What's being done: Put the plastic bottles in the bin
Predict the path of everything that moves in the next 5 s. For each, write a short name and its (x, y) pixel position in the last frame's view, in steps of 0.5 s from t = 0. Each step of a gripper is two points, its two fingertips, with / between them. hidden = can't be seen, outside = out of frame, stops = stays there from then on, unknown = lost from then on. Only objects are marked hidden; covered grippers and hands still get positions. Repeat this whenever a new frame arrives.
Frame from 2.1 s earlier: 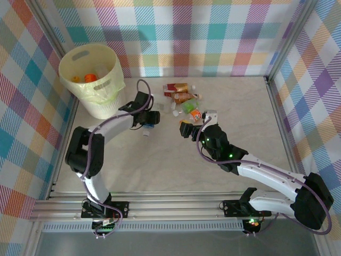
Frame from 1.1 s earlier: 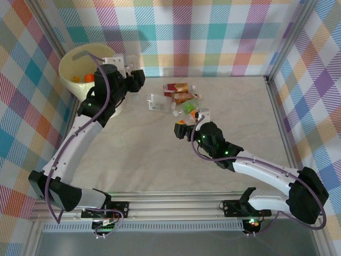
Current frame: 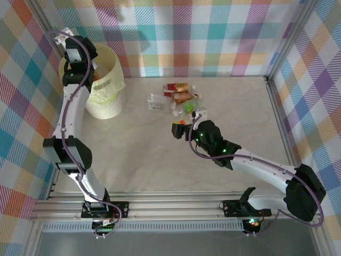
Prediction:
clear bottle with blue label: (83, 50) (92, 76) (92, 76) hidden hidden (92, 76) stops
bottle with orange cap and label: (193, 116) (193, 116) (193, 116) (193, 116) (193, 116) (193, 116) (193, 116) (192, 118) (190, 122) (188, 126) (183, 128)
robot's left gripper: (72, 49)/(82, 42) (77, 51)/(94, 48) (81, 53)/(102, 50) (87, 57)/(105, 49) (98, 74)/(113, 63) (99, 93)/(113, 82) (96, 105)/(112, 95) (97, 108)/(113, 98) (105, 110)/(120, 101) (133, 115)/(145, 109) (161, 125)/(171, 122)
robot's right gripper: (175, 123)/(193, 120) (176, 124)/(194, 121) (178, 121)/(197, 119) (181, 120)/(200, 120) (191, 117)/(210, 119) (199, 111)/(215, 117) (200, 108)/(212, 116) (199, 108)/(207, 116) (200, 113)/(207, 119) (198, 118)/(206, 122) (187, 115)/(194, 117)

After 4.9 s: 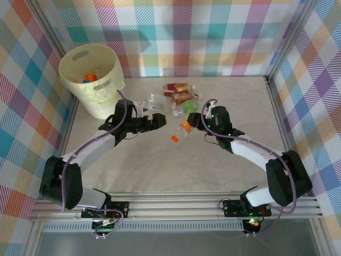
bottle with orange cap and label: (184, 129) (178, 127) (171, 123) (167, 119) (155, 111) (138, 97) (122, 84) (106, 71) (97, 63) hidden (95, 75)
robot's left gripper: (156, 124)/(167, 121) (173, 126)/(180, 125) (178, 126)/(181, 126) (172, 122)/(178, 122) (158, 114)/(165, 113) (134, 90)/(144, 89) (102, 60)/(113, 57) (87, 53)/(97, 49) (97, 58)/(110, 59) (97, 55)/(117, 56) (111, 60)/(132, 57)
robot's right gripper: (189, 116)/(197, 118) (181, 114)/(187, 115) (174, 111)/(180, 112) (176, 107)/(189, 109) (183, 110)/(198, 112) (187, 111)/(203, 112) (187, 111)/(203, 111) (189, 114)/(205, 111) (191, 116)/(208, 112) stops

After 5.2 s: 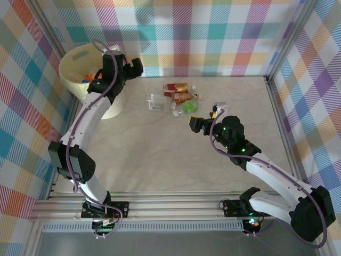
clear bottle with white label: (160, 103) (160, 103) (160, 103) (160, 103) (160, 104) (158, 104) (157, 106) (145, 98) (132, 89) (119, 80) (105, 73)
robot's left gripper: (117, 69)/(137, 63) (139, 94)/(157, 85) (145, 103)/(160, 92) (145, 101)/(156, 87) (149, 108)/(156, 94) (149, 105)/(152, 97) (148, 106)/(152, 99) (156, 96)/(160, 89) (145, 83)/(151, 77) (105, 72)/(113, 66) (67, 58)/(73, 49)
robot's right gripper: (192, 116)/(209, 114) (193, 118)/(210, 116) (194, 127)/(212, 124) (195, 128)/(213, 125) (196, 129)/(214, 127) (197, 130)/(215, 128) (194, 129)/(212, 126) (191, 130)/(209, 127) (184, 122)/(201, 121) (174, 121)/(188, 121) (173, 120)/(187, 121)

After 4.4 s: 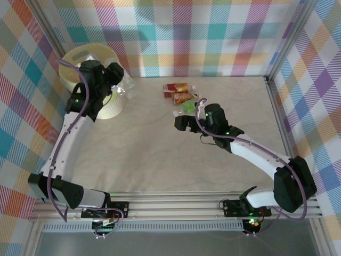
clear bottle with white label: (120, 81) (107, 74) (93, 66) (88, 63) stops
bottle with green label: (188, 107) (188, 107) (188, 107) (188, 107) (188, 107) (188, 107) (188, 107) (188, 107) (188, 108) (191, 116) (191, 125)
robot's left gripper: (110, 74)/(117, 67) (70, 60)/(77, 51) (68, 61)/(69, 51) (72, 69)/(68, 50) (71, 67)/(66, 44) (81, 80)/(81, 58) (79, 97)/(81, 77) (80, 123)/(85, 103) (80, 129)/(87, 110) (92, 127)/(100, 110) (110, 130)/(119, 116)
robot's right gripper: (175, 120)/(189, 121) (173, 120)/(187, 121) (174, 119)/(188, 119) (180, 120)/(194, 119) (188, 119)/(204, 121) (191, 123)/(207, 127) (196, 111)/(211, 120) (191, 104)/(204, 113) (193, 98)/(203, 108) (196, 105)/(203, 112) (198, 120)/(206, 126)

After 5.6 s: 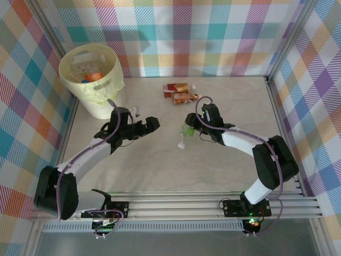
bottle with green label: (187, 132) (183, 126) (177, 123) (170, 121) (152, 111) (125, 91) (104, 75) (91, 67) (84, 65) (87, 73) (87, 74)
robot's left gripper: (147, 130)/(159, 124) (169, 127)/(179, 128) (175, 125)/(184, 128) (172, 123)/(179, 124) (151, 111)/(160, 112) (123, 95)/(134, 94) (98, 72)/(110, 68) (82, 53)/(92, 46) (73, 66)/(82, 58) (64, 70)/(80, 55) (72, 69)/(87, 55)
robot's right gripper: (188, 119)/(195, 123) (182, 113)/(189, 116) (174, 111)/(181, 114) (174, 108)/(186, 113) (182, 104)/(197, 108) (186, 108)/(202, 111) (185, 110)/(202, 112) (184, 111)/(201, 113) (188, 113)/(205, 114) (190, 114)/(208, 115) (190, 114)/(208, 114)

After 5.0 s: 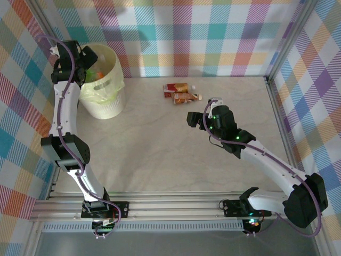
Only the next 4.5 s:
brown tea bottle: (186, 98) (186, 98) (186, 98) (186, 98) (186, 98) (186, 98) (186, 98) (186, 98) (186, 103) (187, 108)
robot's left gripper: (73, 69)/(88, 55) (82, 64)/(96, 51) (76, 70)/(90, 55) (81, 63)/(95, 48) (104, 75)/(117, 64) (106, 96)/(119, 86) (107, 107)/(121, 98) (107, 110)/(121, 100) (107, 110)/(121, 101) (116, 115)/(129, 106)
robot's right gripper: (190, 114)/(208, 114) (190, 114)/(208, 115) (192, 115)/(210, 116) (195, 115)/(213, 117) (193, 110)/(211, 113) (185, 102)/(201, 105) (182, 100)/(195, 93) (185, 104)/(193, 93) (187, 110)/(192, 101) (191, 114)/(195, 110)

